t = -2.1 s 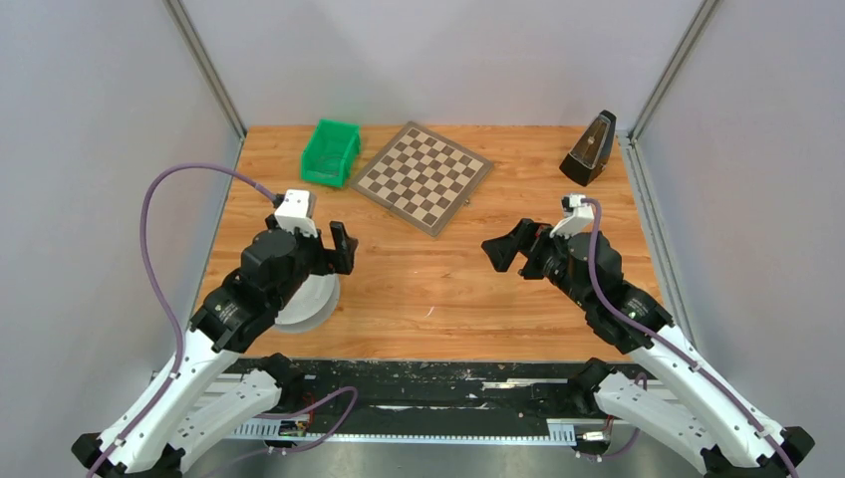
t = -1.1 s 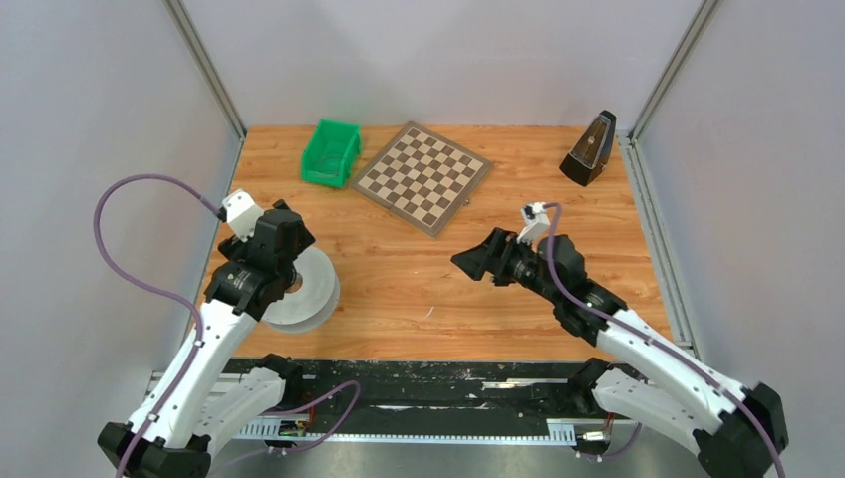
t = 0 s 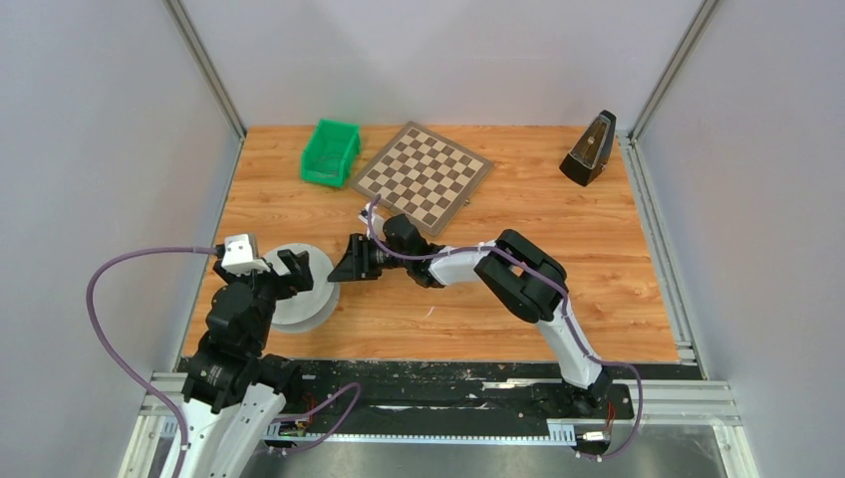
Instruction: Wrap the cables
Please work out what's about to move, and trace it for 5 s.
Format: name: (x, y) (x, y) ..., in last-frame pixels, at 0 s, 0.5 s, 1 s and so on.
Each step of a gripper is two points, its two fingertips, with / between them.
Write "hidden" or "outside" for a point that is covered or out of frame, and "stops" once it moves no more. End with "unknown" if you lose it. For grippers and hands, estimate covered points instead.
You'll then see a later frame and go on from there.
grey cable spool: (302, 288) (308, 286) (349, 273) (431, 248) (444, 257) stops
robot's left gripper: (265, 258)/(304, 251) (272, 256)/(311, 254) (281, 257)/(319, 256) (325, 261)/(356, 258) (336, 260)/(365, 256) (335, 262)/(365, 258) (316, 245)/(351, 241) (293, 189)/(315, 178) (316, 191)/(323, 178) (317, 177)/(321, 166) (319, 177)/(322, 168)
robot's right gripper: (330, 276)/(340, 277) (326, 277)/(328, 278) (379, 266)/(379, 267) (442, 238)/(443, 238) (422, 258)/(423, 257) (428, 263)/(435, 259) (420, 259)/(432, 253) (437, 257)/(450, 251) stops

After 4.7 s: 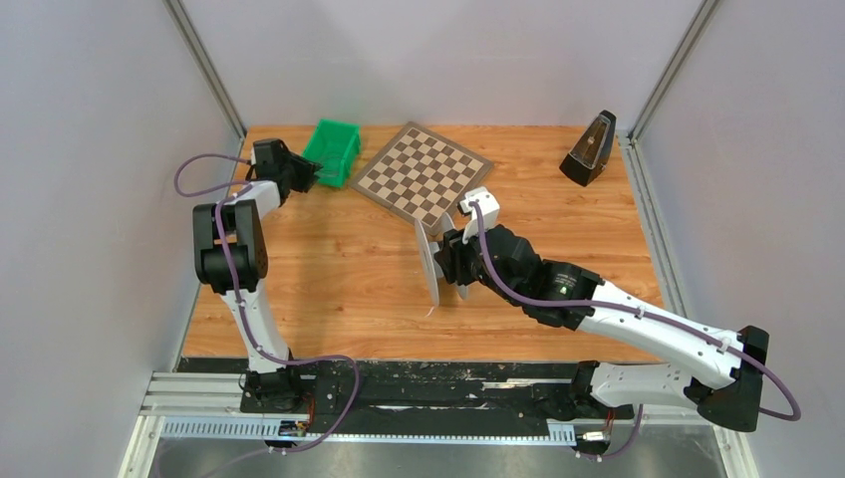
thin red wire: (329, 164) (329, 164) (330, 162) (322, 146) (361, 175) (405, 213) (419, 240) (421, 249) (425, 239) (430, 226) (434, 171)
robot's left gripper: (316, 175)/(319, 165) (320, 178)/(323, 172) (320, 168)/(320, 168) (305, 134)/(305, 134) (352, 161)/(352, 161) (384, 215)/(384, 215) (390, 242)/(390, 242) (392, 240)/(392, 240) (393, 237)/(393, 237) (394, 236)/(394, 236) (333, 221)/(339, 221)
robot's right gripper: (437, 255)/(450, 249) (442, 250)/(456, 244) (445, 254)/(462, 246) (443, 260)/(481, 241) (450, 264)/(485, 241) (435, 268)/(463, 239) (414, 273)/(428, 251) (453, 240)/(472, 225) (431, 240)/(447, 226) (459, 206)/(460, 206) (481, 150)/(483, 149)

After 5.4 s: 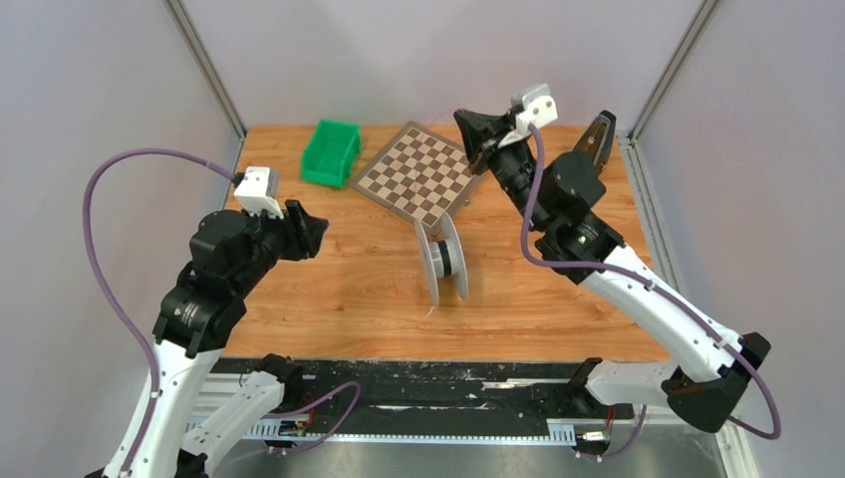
grey cable spool: (442, 259) (442, 259) (442, 259) (444, 258) (447, 258) (447, 256) (442, 255) (436, 254) (432, 256) (429, 269) (426, 274)
thin red wire: (437, 127) (501, 90) (584, 85) (578, 135) (545, 204) (546, 206) (548, 206) (548, 206) (548, 206) (543, 207) (526, 208)
robot's left gripper: (305, 218)/(327, 220) (318, 221)/(340, 223) (314, 223)/(338, 226) (356, 239)/(375, 242) (409, 249)/(429, 256) (417, 243)/(441, 249) (400, 219)/(423, 234) (416, 193)/(424, 216) (434, 218)/(434, 233) (423, 247)/(424, 250) (414, 249)/(414, 249)
robot's right gripper: (458, 112)/(459, 111) (534, 75)/(535, 75) (627, 56)/(628, 56) (537, 183)/(538, 183) (512, 233)/(512, 233) (511, 239)/(511, 239) (511, 246)/(511, 246) (513, 245)/(514, 245) (513, 245)/(514, 245) (510, 246)/(511, 246) (471, 247)/(472, 247)

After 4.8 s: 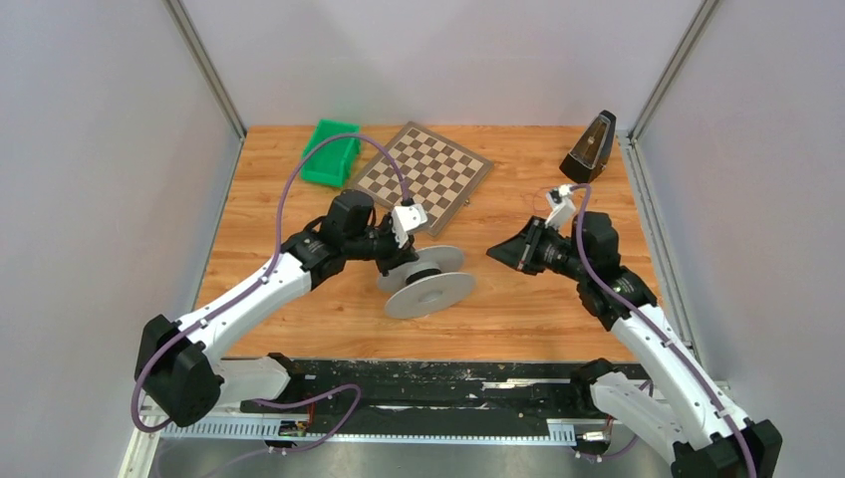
grey cable spool: (426, 281) (426, 265) (426, 262) (421, 266) (415, 269) (413, 271) (411, 272) (406, 277) (400, 280) (390, 288) (377, 297)
thin red wire: (537, 209) (513, 208) (518, 205) (527, 203) (527, 203) (527, 203) (527, 203) (525, 203) (485, 218) (458, 225) (448, 231)
robot's left gripper: (418, 257)/(418, 257) (413, 237)/(413, 237) (412, 233)/(420, 238) (411, 227)/(422, 234) (414, 232)/(416, 234) (411, 232)/(418, 238) (417, 223)/(428, 238) (431, 227)/(437, 238) (433, 232)/(433, 232) (427, 223)/(427, 223) (425, 235)/(425, 235)
robot's right gripper: (488, 251)/(488, 251) (458, 229)/(459, 229) (435, 223)/(436, 223) (436, 221)/(437, 222) (438, 221)/(439, 221) (438, 220)/(439, 221) (437, 217)/(438, 217) (432, 215)/(433, 216) (425, 218)/(439, 221) (466, 219)/(479, 205) (435, 227)/(450, 202)

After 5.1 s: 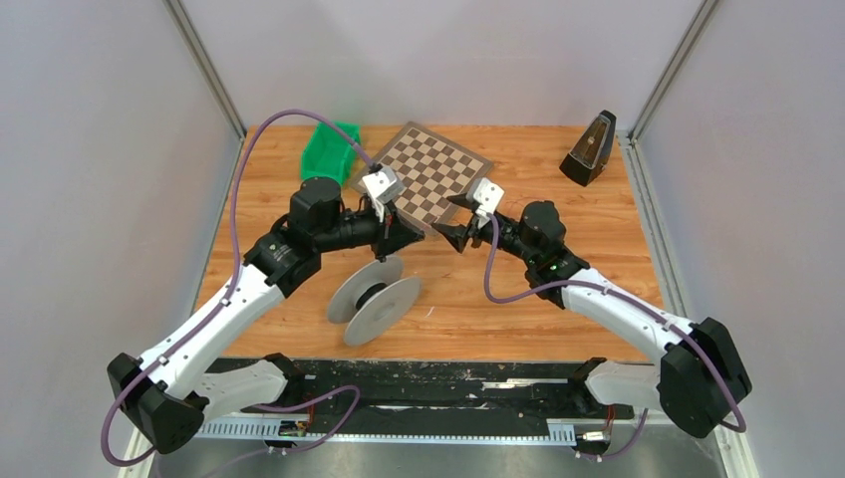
grey cable spool: (374, 300) (360, 312) (357, 316) (354, 321) (390, 280) (398, 273) (404, 269) (406, 267) (402, 269) (396, 274) (393, 277)
thin red wire: (445, 232) (451, 225) (466, 230) (482, 235) (463, 221) (449, 219) (433, 232) (420, 243) (413, 249) (407, 253) (403, 256)
robot's left gripper: (424, 235)/(424, 235) (385, 238)/(398, 251) (358, 280)/(370, 291) (366, 283)/(366, 283) (402, 242)/(403, 243) (376, 200)/(390, 207) (354, 221)/(372, 230) (352, 238)/(369, 247) (365, 234)/(380, 248) (382, 246)/(391, 259) (384, 252)/(388, 257)
robot's right gripper: (432, 223)/(446, 199) (451, 201)/(452, 200) (475, 205)/(476, 204) (487, 203)/(488, 202) (481, 214)/(482, 213) (466, 223)/(467, 222) (432, 217)/(432, 216) (416, 230)/(416, 228) (419, 239)/(419, 238) stops

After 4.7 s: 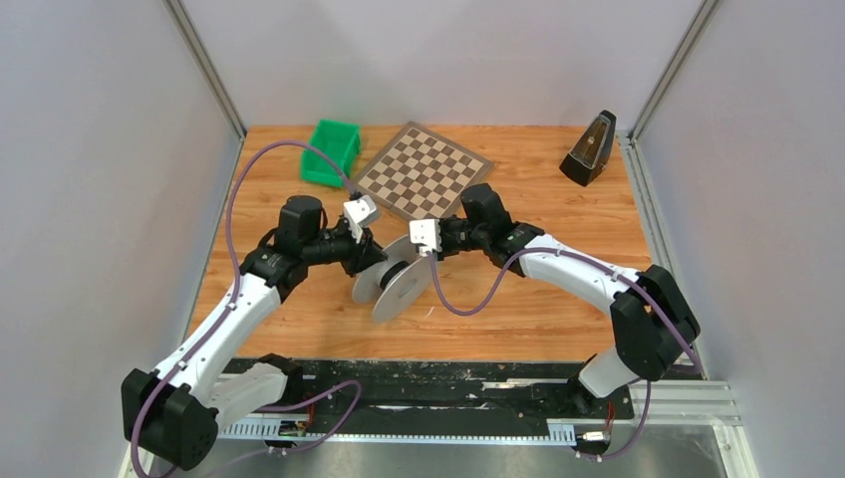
grey cable spool: (393, 277) (393, 277) (392, 277) (393, 276) (391, 281) (387, 265) (382, 263) (377, 260) (370, 259) (369, 252) (372, 248)
thin red wire: (404, 255) (403, 257) (402, 257) (399, 257) (412, 256) (416, 239) (413, 236) (410, 233) (397, 231) (387, 216) (388, 205)
robot's left gripper: (385, 253)/(387, 257) (384, 251)/(389, 259) (385, 254)/(389, 259) (385, 253)/(385, 253) (381, 258)/(381, 258) (371, 243)/(371, 243) (371, 248)/(371, 248) (363, 240)/(363, 240) (347, 236)/(347, 236) (352, 236)/(352, 236) (346, 224)/(346, 224)
robot's right gripper: (416, 239)/(416, 238) (413, 244)/(412, 242) (412, 246)/(412, 244) (411, 248)/(411, 244) (433, 251)/(435, 238) (438, 258)/(442, 235) (443, 265)/(450, 239) (443, 259)/(452, 234) (447, 236)/(461, 213) (436, 264)/(444, 238) (438, 273)/(446, 247)

